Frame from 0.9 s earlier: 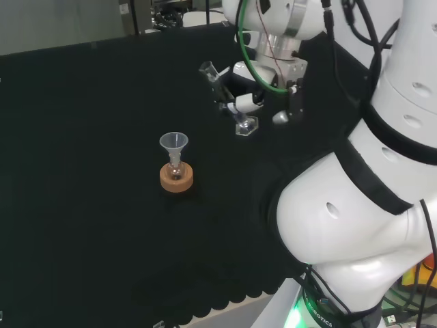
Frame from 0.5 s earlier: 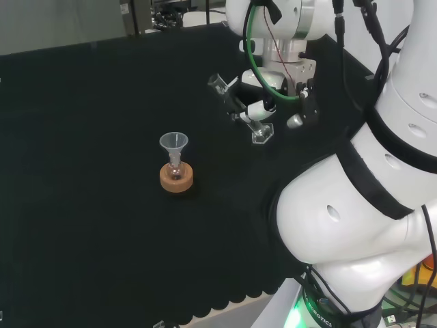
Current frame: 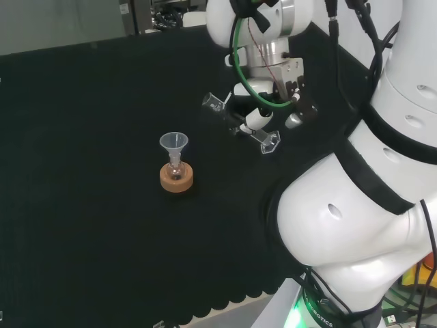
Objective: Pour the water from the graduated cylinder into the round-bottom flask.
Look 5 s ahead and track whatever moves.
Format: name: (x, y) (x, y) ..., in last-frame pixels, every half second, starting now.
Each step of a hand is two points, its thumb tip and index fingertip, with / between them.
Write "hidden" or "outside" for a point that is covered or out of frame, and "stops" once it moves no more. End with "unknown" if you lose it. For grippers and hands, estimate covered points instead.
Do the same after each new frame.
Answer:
clear glass graduated cylinder: (240, 122) (232, 125) (229, 130) (229, 133) (228, 133) (227, 133) (226, 132) (225, 131) (224, 130) (225, 128) (226, 125)
five-fingered robot hand: (234, 131)/(227, 115) (227, 135)/(219, 119) (225, 139)/(215, 125) (226, 143)/(214, 129) (225, 143)/(213, 130) (224, 143)/(212, 131) (223, 142)/(211, 131) (222, 142)/(210, 131) (222, 141)/(209, 130) (223, 139)/(210, 129) (224, 137)/(211, 127)

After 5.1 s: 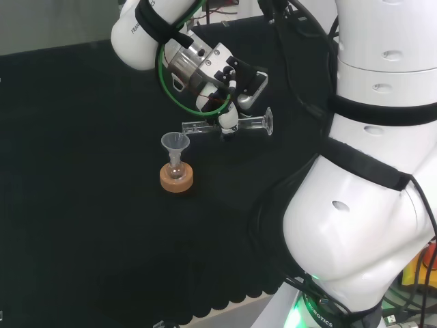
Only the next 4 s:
clear glass graduated cylinder: (227, 124) (227, 124) (225, 124) (223, 123) (221, 123) (220, 124) (219, 119) (222, 111) (227, 101)
five-fingered robot hand: (225, 137)/(212, 126) (225, 137)/(212, 126) (223, 136)/(210, 126) (221, 136)/(208, 126) (218, 135)/(206, 126) (218, 137)/(205, 127) (217, 132)/(204, 122) (218, 124)/(207, 111) (225, 113)/(214, 99)

